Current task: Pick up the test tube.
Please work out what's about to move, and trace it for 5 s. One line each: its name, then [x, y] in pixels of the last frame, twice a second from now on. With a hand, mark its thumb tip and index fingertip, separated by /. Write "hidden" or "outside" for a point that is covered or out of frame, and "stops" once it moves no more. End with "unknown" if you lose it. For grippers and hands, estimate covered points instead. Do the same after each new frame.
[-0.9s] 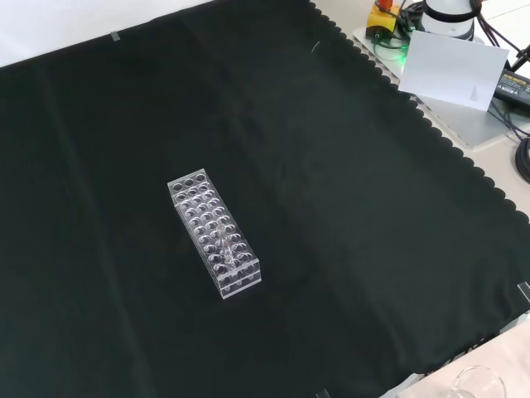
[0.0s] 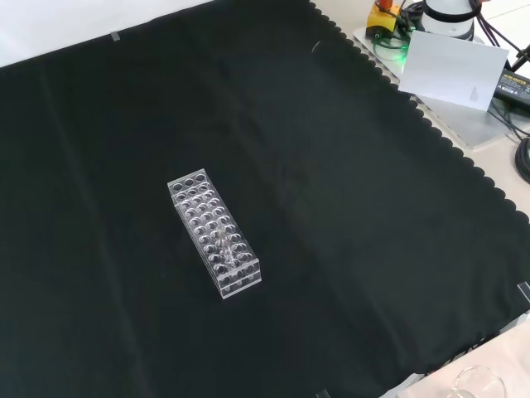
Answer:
clear glass test tube: [227, 248] [227, 248] [227, 248] [227, 248] [227, 248] [227, 248] [227, 248] [227, 248] [227, 248] [228, 248] [237, 241]
white five-fingered robot hand: outside [289, 26]/[213, 16] [269, 92]/[194, 95] [261, 142]/[188, 155] [263, 171]/[194, 191] [260, 194]/[196, 220] [252, 210]/[192, 238] [250, 220]/[196, 246] [248, 230]/[203, 253] [246, 231]/[219, 245] [245, 229]/[234, 235]

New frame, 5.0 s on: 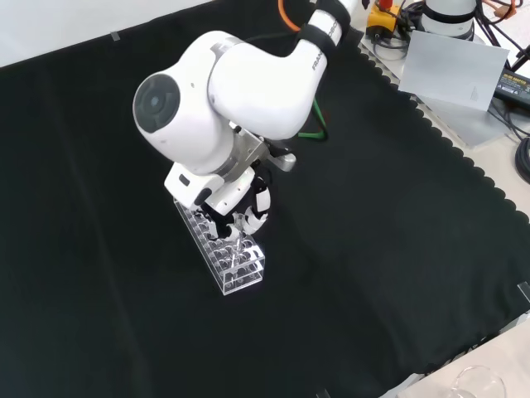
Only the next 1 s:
clear glass test tube: [237, 241] [229, 232] [222, 223]
white five-fingered robot hand: [245, 229]/[234, 235] [239, 220]/[227, 225] [233, 210]/[220, 215]

